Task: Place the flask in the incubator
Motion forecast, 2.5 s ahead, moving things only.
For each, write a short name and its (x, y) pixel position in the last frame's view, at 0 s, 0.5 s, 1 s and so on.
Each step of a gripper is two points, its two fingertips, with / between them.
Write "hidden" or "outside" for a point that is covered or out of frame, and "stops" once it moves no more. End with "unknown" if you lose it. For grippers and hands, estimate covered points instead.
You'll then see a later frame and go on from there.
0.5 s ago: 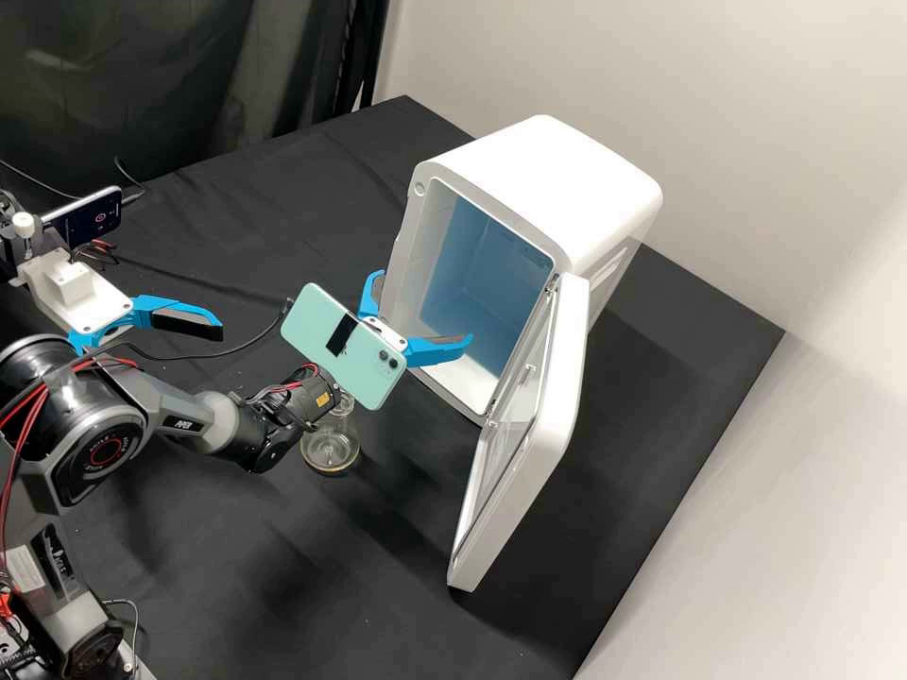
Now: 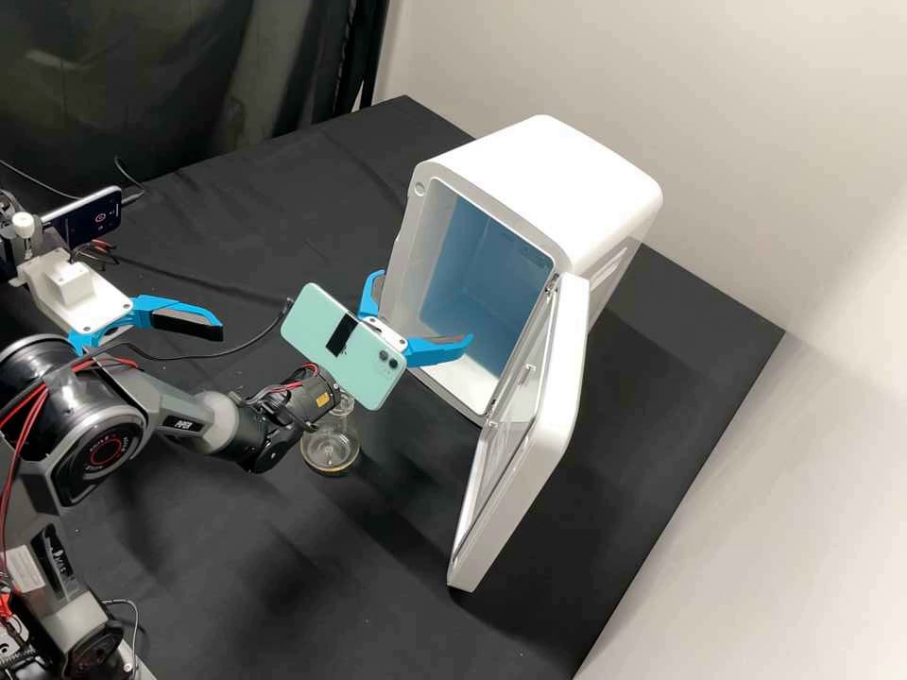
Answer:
robot's left gripper: (90, 399)/(212, 324) (107, 376)/(216, 308) (110, 334)/(210, 269) (120, 336)/(214, 273) (97, 380)/(201, 318) (158, 353)/(234, 289)

